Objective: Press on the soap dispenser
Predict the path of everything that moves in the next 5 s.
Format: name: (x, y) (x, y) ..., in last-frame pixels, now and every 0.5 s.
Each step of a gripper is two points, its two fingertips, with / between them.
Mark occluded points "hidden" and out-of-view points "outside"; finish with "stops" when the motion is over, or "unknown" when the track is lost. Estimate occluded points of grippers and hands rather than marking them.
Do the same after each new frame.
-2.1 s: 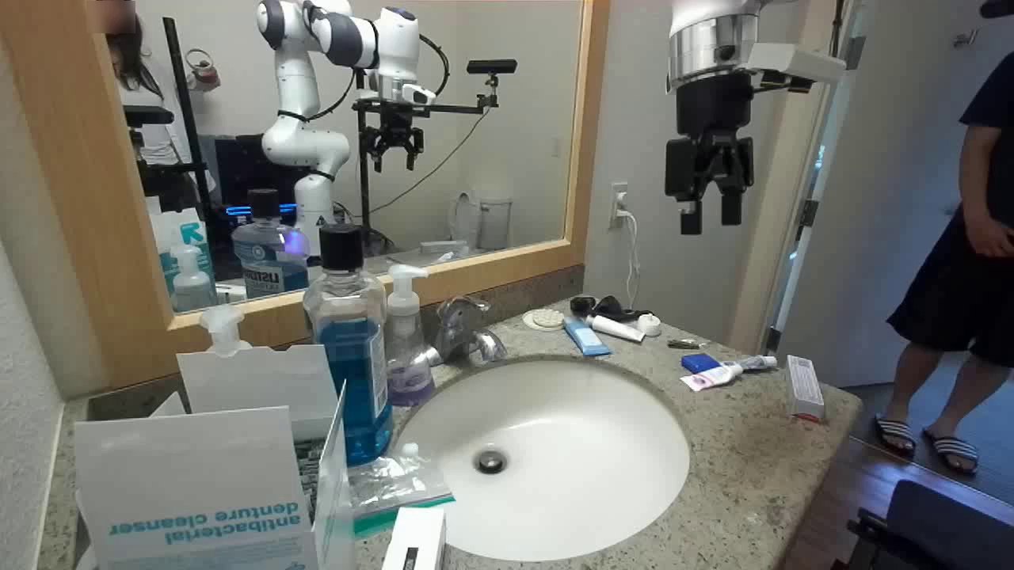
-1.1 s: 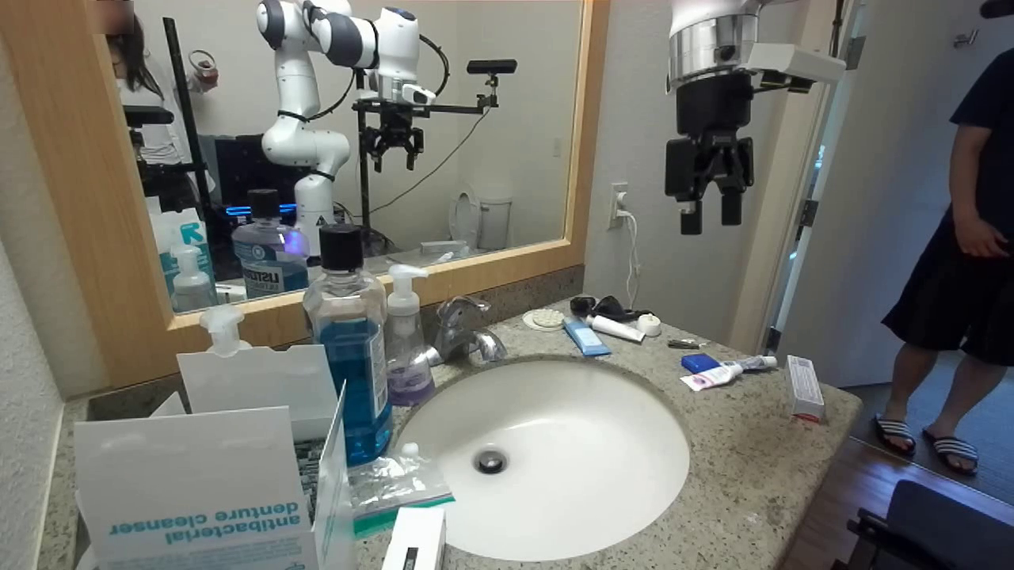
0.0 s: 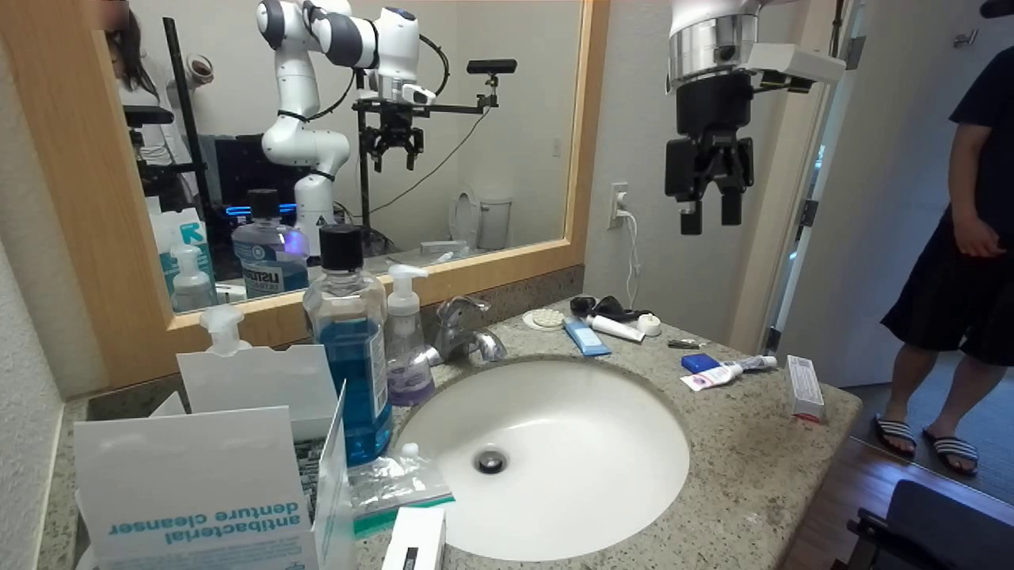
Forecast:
gripper: (727, 225)/(692, 234) (706, 221)/(671, 230) (666, 197)/(631, 204) (613, 173)/(577, 176) (577, 164)/(541, 165) (536, 162)/(522, 162) (495, 159)/(495, 159) (462, 155)/(461, 155) (441, 153)/(440, 153) (421, 159)/(420, 159) (414, 170)/(414, 170)

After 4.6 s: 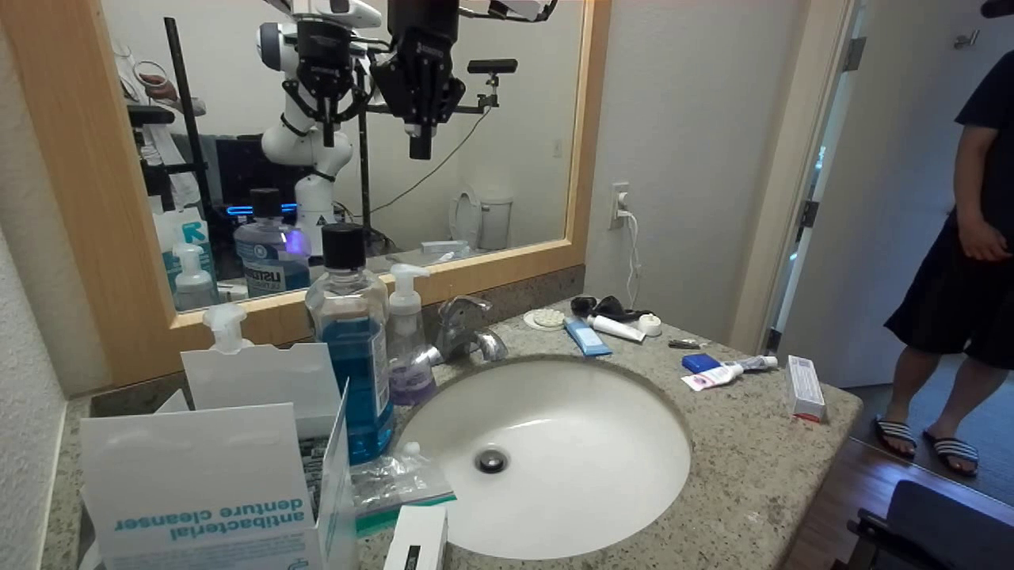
gripper: (418, 159)/(418, 159) (414, 174)/(413, 174) (411, 189)/(411, 189) (411, 205)/(410, 205) (408, 218)/(407, 218) (403, 225)/(403, 225) (402, 224)/(402, 224) (402, 226)/(402, 226) (405, 252)/(404, 253) (406, 273)/(405, 273) (402, 271)/(401, 271)

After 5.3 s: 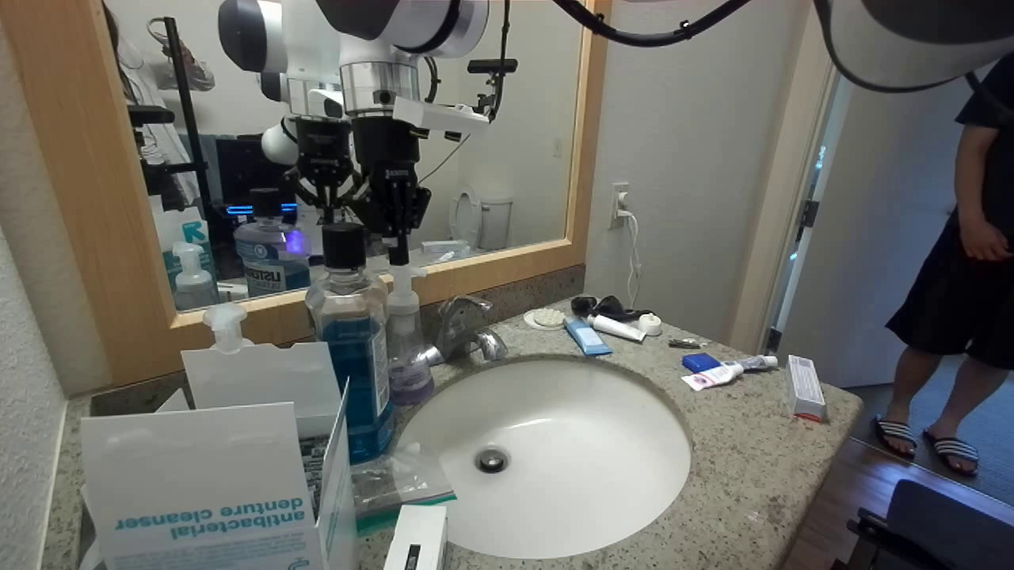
gripper: (399, 265)/(398, 265) (399, 264)/(399, 264) (399, 265)/(399, 266) (396, 266)/(396, 266) (399, 268)/(398, 268) (402, 276)/(402, 277) (404, 284)/(403, 284) stops

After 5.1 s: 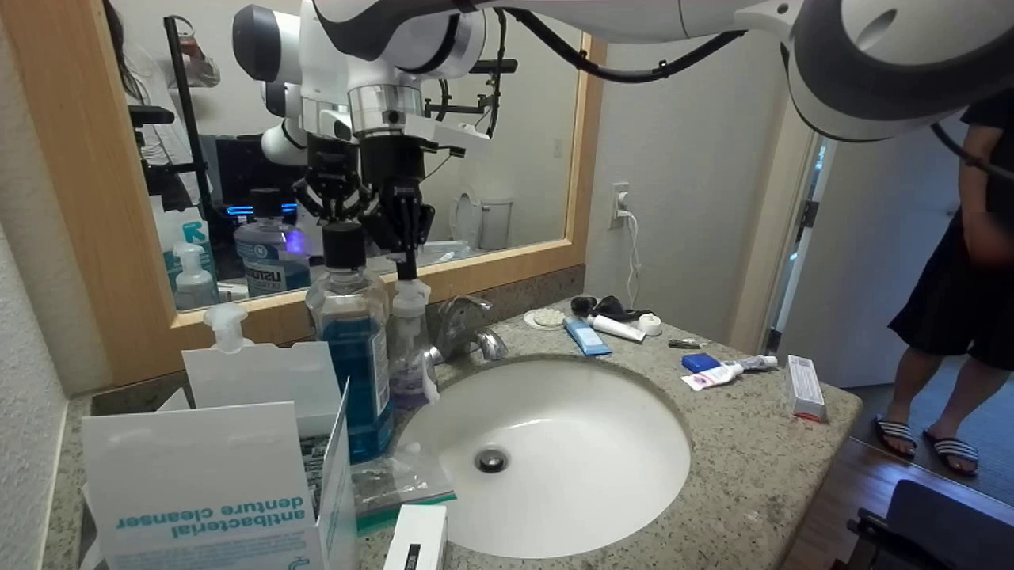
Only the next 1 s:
gripper: (407, 280)/(407, 280) (404, 223)/(404, 224) (407, 208)/(396, 210)

